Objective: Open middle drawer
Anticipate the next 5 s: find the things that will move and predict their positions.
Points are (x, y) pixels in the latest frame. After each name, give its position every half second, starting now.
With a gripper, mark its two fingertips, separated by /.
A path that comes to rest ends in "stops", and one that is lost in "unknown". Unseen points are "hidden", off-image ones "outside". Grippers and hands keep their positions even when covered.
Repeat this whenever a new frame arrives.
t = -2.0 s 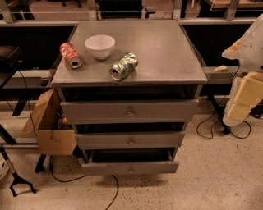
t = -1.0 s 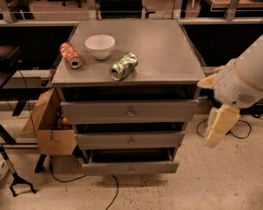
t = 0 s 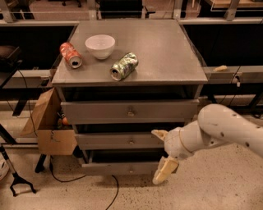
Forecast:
robot gripper: (152, 132)/(156, 182) (151, 129)/(153, 178) (148, 128)/(147, 173) (146, 131)/(142, 168) (144, 132)/(139, 165) (142, 130)/(137, 163) (140, 128)/(134, 159) (141, 128)/(134, 157) (142, 128)/(135, 156) (141, 131)/(136, 153) (140, 134)/(137, 149)

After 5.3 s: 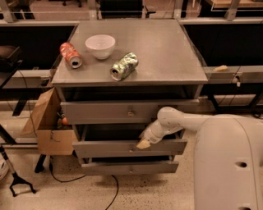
gray drawer with round knob: (130, 141) (130, 141) (130, 141) (130, 141) (130, 141) (130, 144) (130, 146) stops
robot gripper: (140, 137)/(138, 146) (140, 136)/(138, 153) (141, 135)/(138, 160) (142, 135)/(139, 163) (144, 135)/(139, 158) (143, 142)/(141, 156) (142, 146)/(141, 156) (142, 147)/(141, 157) (143, 148)/(142, 158) (146, 144)/(145, 169) (148, 139)/(145, 174)

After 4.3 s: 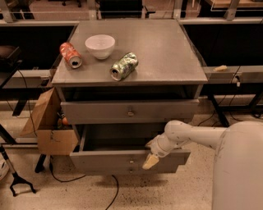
robot gripper: (146, 146)/(144, 168) (147, 140)/(145, 172) (150, 141)/(147, 178) (153, 144)/(150, 181) (153, 147)/(149, 172) (152, 152)/(150, 167) (152, 154)/(151, 165) (153, 154)/(152, 165) (153, 154)/(152, 165) (158, 152)/(156, 182) (162, 153)/(162, 194)

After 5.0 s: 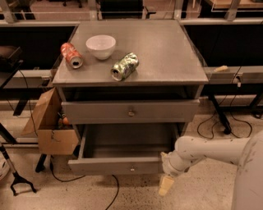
robot gripper: (162, 153)/(162, 194) (161, 154)/(158, 186) (160, 155)/(157, 177) (160, 156)/(158, 171) (159, 156)/(157, 169) (158, 157)/(157, 168) (158, 158)/(157, 167) (157, 159)/(157, 172) (153, 156)/(153, 186) (149, 155)/(150, 195) (149, 154)/(150, 195)

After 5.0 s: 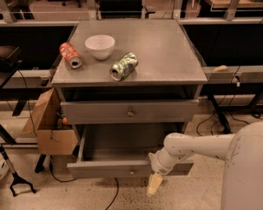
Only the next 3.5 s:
robot gripper: (149, 154)/(150, 195) (149, 155)/(148, 190) (148, 159)/(147, 181) (148, 162)/(147, 175) (148, 164)/(147, 177) (149, 163)/(148, 181) (150, 159)/(151, 189) (151, 157)/(152, 195)

